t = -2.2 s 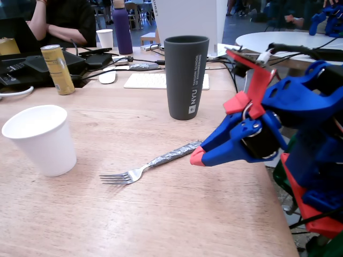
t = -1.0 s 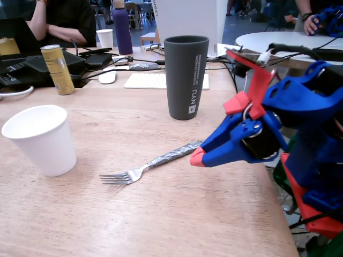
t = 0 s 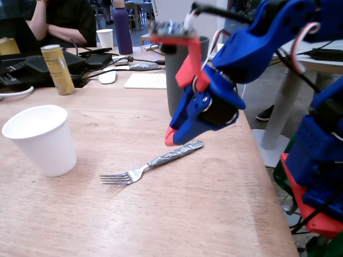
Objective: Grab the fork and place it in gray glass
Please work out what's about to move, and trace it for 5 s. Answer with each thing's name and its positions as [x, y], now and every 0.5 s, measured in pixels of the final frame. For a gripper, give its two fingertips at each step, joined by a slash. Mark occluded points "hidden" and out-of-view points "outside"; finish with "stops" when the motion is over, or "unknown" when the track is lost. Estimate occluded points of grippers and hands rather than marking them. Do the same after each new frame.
fork with taped handle: [152, 164] [152, 164] [152, 164] [152, 164] [152, 164] [153, 164] [156, 160] [160, 127] [168, 44] [184, 5] [189, 5]
gripper: [170, 144]/[170, 144] [176, 156]/[176, 156] [170, 153]/[162, 136] [165, 144]/[158, 123] [161, 155]/[155, 134] [158, 157]/[152, 137] [168, 162]/[167, 159] [176, 146]/[175, 143] [176, 45]/[175, 40] outside outside

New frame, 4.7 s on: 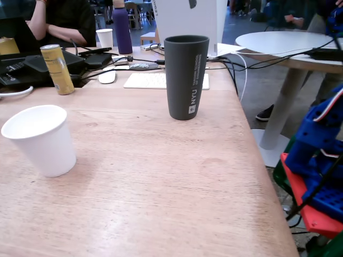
fork with taped handle: [192, 2] [187, 7] [190, 18] [191, 45] [180, 67] stops
gripper: outside outside outside [174, 31]/[177, 30] [168, 30]/[181, 26] outside outside [160, 73]/[165, 69] [188, 147]/[188, 147] stops

